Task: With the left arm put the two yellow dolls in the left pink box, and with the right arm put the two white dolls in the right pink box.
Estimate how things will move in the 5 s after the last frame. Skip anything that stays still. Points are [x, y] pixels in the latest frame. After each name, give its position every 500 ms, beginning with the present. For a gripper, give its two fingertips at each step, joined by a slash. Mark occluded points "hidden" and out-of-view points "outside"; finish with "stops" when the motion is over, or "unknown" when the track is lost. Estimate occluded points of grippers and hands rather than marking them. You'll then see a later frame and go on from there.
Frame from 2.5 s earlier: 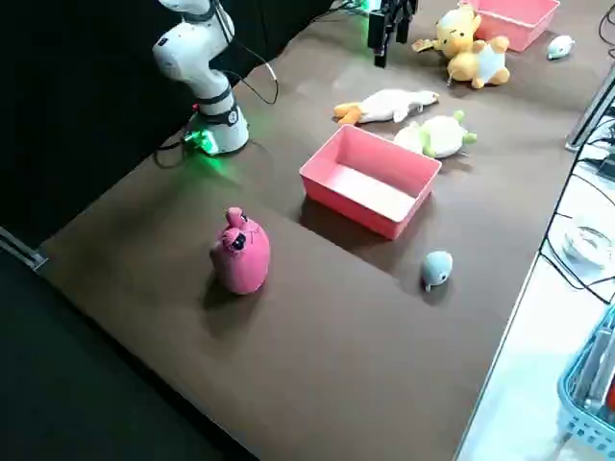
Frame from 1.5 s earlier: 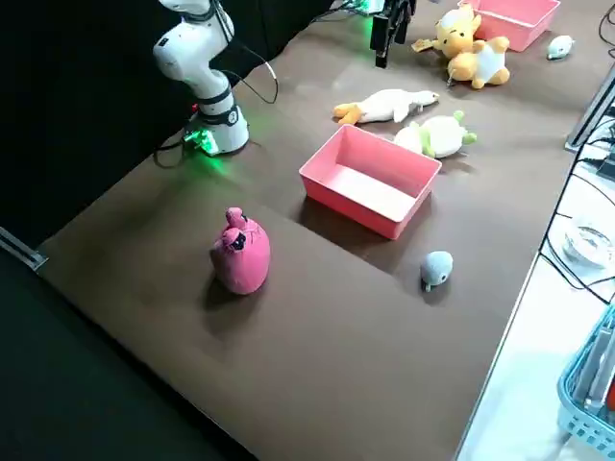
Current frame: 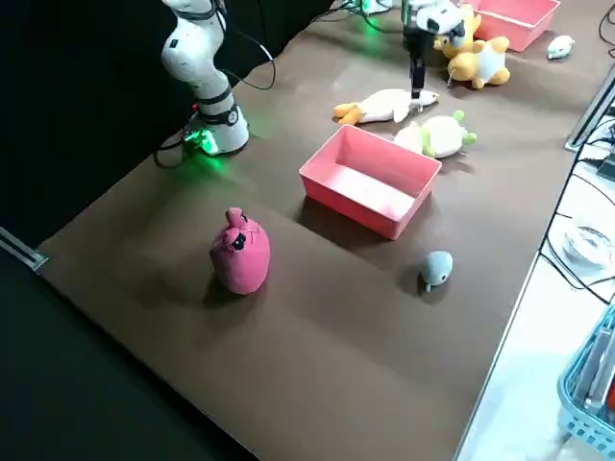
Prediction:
white and green plush doll: [435, 136] [435, 136] [435, 136] [435, 136] [435, 136] [437, 136] [421, 134] [396, 133] [376, 134] [369, 143] [363, 153]
yellow plush giraffe: [455, 32] [455, 32] [455, 32] [455, 32] [455, 32] [455, 32] [465, 25] [480, 14] [494, 5] [503, 2] [510, 2]
left gripper: [415, 97]/[419, 80] [420, 113]/[424, 97] [425, 129]/[429, 115] [429, 142]/[433, 130] [429, 149]/[433, 138] [429, 146]/[433, 137] [413, 141]/[417, 133] [388, 135]/[393, 127] [368, 134]/[373, 126] [361, 146]/[366, 137] [362, 143]/[368, 133]

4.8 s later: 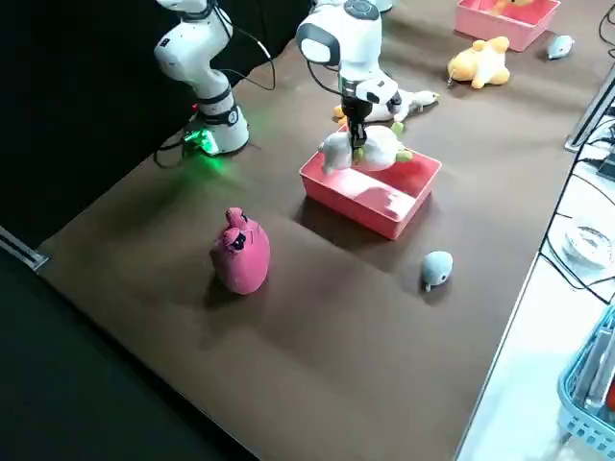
white and green plush doll: [365, 149] [360, 159] [355, 169] stops
white plush goose: [386, 106] [386, 106] [386, 106] [386, 106] [386, 106] [385, 106] [387, 97] [388, 106] [390, 136] [392, 166] [394, 180]
yellow plush doll with white belly: [480, 63] [480, 63] [480, 63] [480, 63] [480, 63] [480, 64] [480, 65] [483, 56] [492, 34] [500, 11] [503, 2]
left gripper: [357, 153]/[361, 143] [371, 128]/[377, 117] [386, 104]/[393, 92] [389, 103]/[395, 92] [389, 106]/[396, 97] [390, 108]/[396, 100] [393, 97]/[400, 90] [396, 106]/[403, 99] [398, 137]/[405, 130] [401, 168]/[407, 161] [403, 173]/[410, 166]
right gripper: outside outside outside outside outside [507, 37]/[495, 23] [495, 55]/[487, 41] [489, 65]/[482, 50] outside outside outside

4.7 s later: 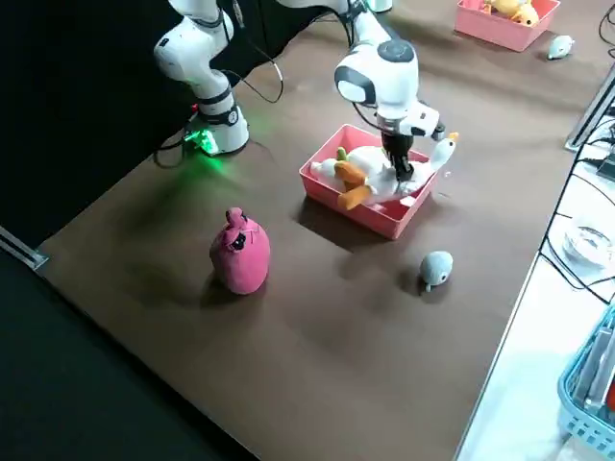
left gripper: [402, 182]/[408, 176] [404, 165]/[411, 157] [407, 147]/[414, 137] [398, 121]/[408, 106] [381, 88]/[397, 68] [366, 63]/[387, 37] [360, 66]/[384, 41] [362, 65]/[386, 40] [364, 64]/[388, 39] stops

